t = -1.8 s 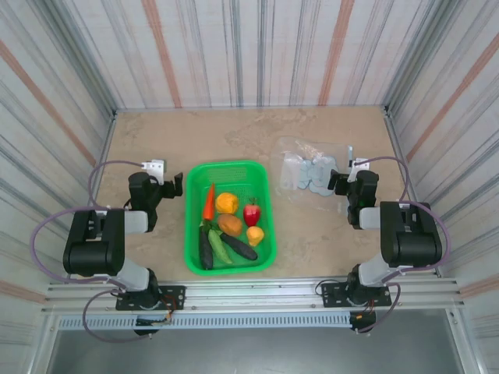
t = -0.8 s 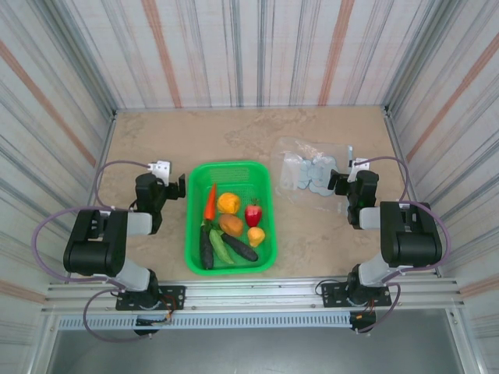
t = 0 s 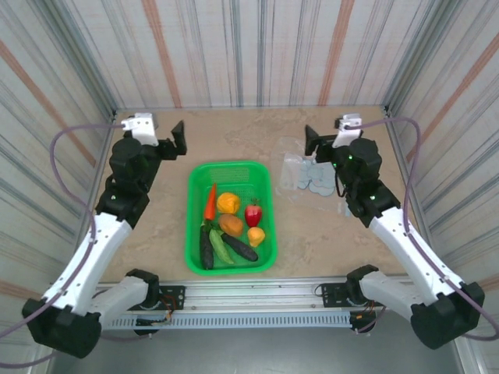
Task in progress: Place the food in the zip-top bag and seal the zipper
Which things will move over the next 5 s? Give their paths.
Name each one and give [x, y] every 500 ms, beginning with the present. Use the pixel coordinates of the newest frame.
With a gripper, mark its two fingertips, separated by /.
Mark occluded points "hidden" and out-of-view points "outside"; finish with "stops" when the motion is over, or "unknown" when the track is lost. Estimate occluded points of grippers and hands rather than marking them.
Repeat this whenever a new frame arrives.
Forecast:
clear zip-top bag: [312, 175] [312, 175] [312, 175] [312, 175] [314, 158] [317, 136] [278, 150] [267, 153] [264, 153] [260, 154] [253, 153]
robot's left gripper: [148, 124]/[181, 124] [183, 171]/[209, 169] [192, 202]/[217, 204] [197, 204]/[222, 211] [197, 200]/[221, 206] [213, 174]/[238, 181] [232, 158]/[254, 158] [246, 164]/[263, 158] [251, 158]/[260, 155] [252, 155]/[256, 153] [251, 154]/[251, 154]
robot's right gripper: [308, 127]/[340, 124] [320, 146]/[343, 157] [335, 166]/[353, 178] [342, 174]/[353, 185] [343, 185]/[343, 187] [328, 139]/[328, 139] [276, 162]/[277, 161] [267, 174]/[267, 174] [261, 172]/[261, 172] [252, 175]/[254, 173] [245, 176]/[259, 164]

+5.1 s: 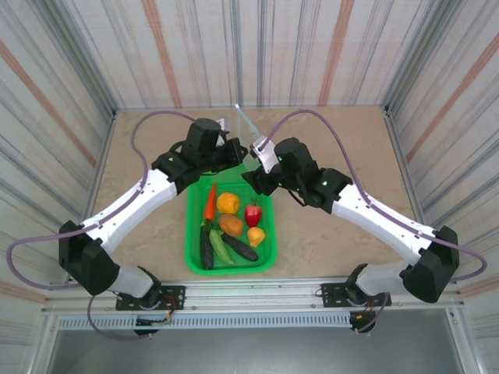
clear zip-top bag: [251, 153] [218, 124] [176, 122] [170, 122] [180, 129] [217, 164] [223, 193] [221, 194] [223, 191] [223, 186] [223, 172]
green plastic basket: [231, 217] [218, 214] [200, 217] [226, 203] [265, 188] [285, 182] stops
brown potato: [231, 224] [219, 221] [201, 217] [224, 208] [261, 191] [283, 178] stops
small orange-yellow fruit: [256, 235] [246, 225] [233, 221] [256, 213] [291, 202] [309, 199] stops
yellow bell pepper: [228, 203] [211, 200] [183, 206] [207, 194] [248, 175] [275, 158] [274, 157] [274, 157] [274, 157] [274, 157] hidden
red strawberry: [253, 213] [237, 205] [213, 194] [234, 184] [272, 172] [294, 166] [294, 166] [294, 166] [294, 166] [294, 166] hidden
orange carrot: [210, 206] [193, 207] [172, 218] [197, 205] [234, 187] [255, 178] stops
dark green cucumber: [206, 248] [200, 248] [196, 251] [219, 238] [253, 221] [268, 213] stops
light green gourd: [219, 246] [214, 244] [207, 244] [231, 232] [266, 216] [283, 208] stops
dark purple eggplant: [239, 246] [232, 239] [224, 235] [247, 226] [281, 213] [299, 207] stops
robot's left gripper: [246, 151]/[246, 151] [215, 120]/[215, 120] [168, 117]/[169, 117] [163, 125]/[163, 125] [179, 121]/[179, 121] [225, 164]/[225, 164] [242, 180]/[242, 180] [238, 178]/[238, 178] [236, 172]/[236, 172] [235, 165]/[235, 165] [221, 152]/[222, 152]
robot's right gripper: [244, 175]/[259, 161] [263, 160]/[280, 152] [252, 190]/[270, 184] [238, 195]/[255, 188] [305, 181]/[320, 181] [297, 174]/[314, 174] [281, 172]/[301, 172] [275, 173]/[293, 172] [250, 165]/[250, 165] [240, 179]/[241, 179] [249, 176]/[252, 176]

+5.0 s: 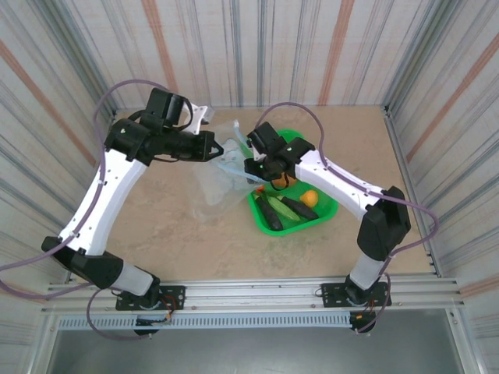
clear zip-top bag: [223, 172] [229, 178] [230, 177] [229, 175] [233, 177] stops
brown potato: [283, 178] [283, 178] [283, 178] [283, 179] [283, 177] [283, 171] [280, 164] [258, 160] [246, 174] [239, 183] [220, 206]
robot's left gripper: [222, 152]/[222, 152] [223, 159]/[223, 159] [219, 167]/[219, 167] [220, 163]/[221, 163] [223, 167]/[223, 167] [223, 168]/[223, 168] [222, 168]/[223, 168] [229, 168]/[229, 168] [233, 169]/[233, 169] [231, 166]/[231, 166] [228, 169]/[228, 169]
robot's right gripper: [249, 177]/[252, 176] [232, 174]/[250, 171] [246, 153]/[260, 152] [273, 170]/[298, 171] [272, 177]/[297, 179] [272, 175]/[294, 178] [275, 154]/[298, 156] [248, 167]/[265, 149] [239, 186]/[246, 161] [236, 190]/[244, 161] [233, 167]/[250, 144]

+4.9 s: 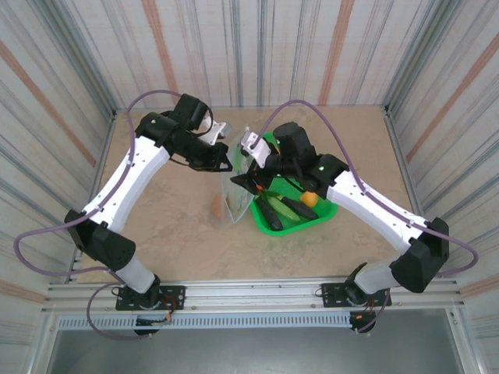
clear zip-top bag: [232, 182] [230, 178] [228, 176] [227, 176] [227, 175] [225, 174] [223, 173] [223, 174] [224, 175] [226, 176] [226, 179]
small orange-yellow fruit: [309, 199] [309, 199] [309, 199] [309, 199] [309, 199] [308, 199] [308, 199] [301, 187] [289, 168] [277, 148] [241, 154]
robot's left gripper: [230, 169]/[230, 169] [223, 166]/[223, 166] [221, 167]/[223, 166] [218, 172]/[223, 171] [221, 168]/[221, 168] [210, 163]/[211, 163] [211, 167]/[211, 167] [210, 167]/[211, 167] [212, 168]/[212, 168] [214, 165]/[214, 165] [215, 166]/[215, 165]
robot's right gripper: [233, 179]/[246, 153] [264, 151]/[283, 144] [252, 174]/[270, 171] [243, 176]/[261, 174] [245, 177]/[262, 175] [278, 179]/[303, 179] [298, 194]/[321, 196] [298, 193]/[317, 199] [301, 192]/[315, 196] [278, 151]/[294, 151] [226, 155]/[240, 151]

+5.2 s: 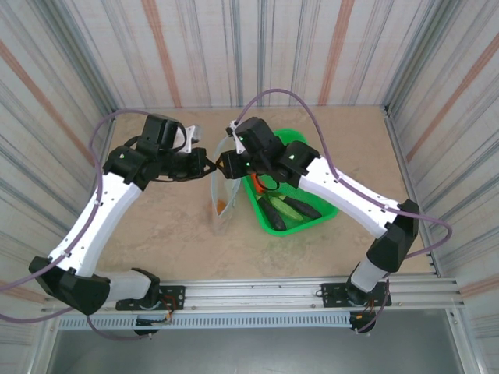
small orange-yellow fruit: [228, 162] [223, 206] [217, 198] stops
yellow bell pepper: hidden [274, 157] [274, 157] [274, 157] [273, 158] [271, 158] [268, 159] [271, 153] [265, 148] [245, 152] [231, 163]
robot's right gripper: [218, 165]/[234, 160] [217, 176]/[238, 169] [232, 149]/[251, 144] [267, 151]/[288, 152] [261, 153]/[285, 150] [258, 160]/[279, 158] [256, 162]/[276, 161] [258, 159]/[273, 159] [271, 134]/[287, 135] [231, 147]/[247, 145] [222, 163]/[249, 160]

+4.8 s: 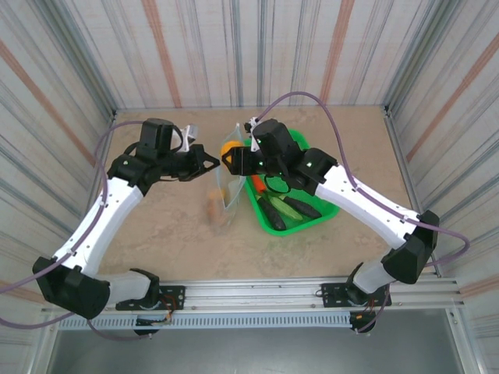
yellow bell pepper: [232, 153] [228, 178] [226, 193] stops
red strawberry: hidden hidden [296, 166] [296, 166] [294, 165] [290, 163] [265, 156] [235, 147] hidden [221, 214] [221, 214]
robot's left gripper: [218, 163]/[218, 163] [215, 163]/[215, 163] [213, 164]/[213, 164] [212, 164]/[212, 164] [210, 163]/[210, 163] [211, 163]/[211, 163] [212, 163]/[212, 163] [213, 163]/[213, 163] [210, 162]/[210, 162] [206, 165]/[206, 165] [205, 166]/[205, 166]
robot's right gripper: [224, 159]/[245, 157] [224, 162]/[247, 160] [268, 144]/[288, 146] [279, 163]/[300, 160] [280, 165]/[300, 160] [280, 168]/[294, 165] [274, 134]/[291, 134] [220, 151]/[237, 147] [214, 161]/[235, 157] [258, 145]/[274, 145] [254, 183]/[268, 184]

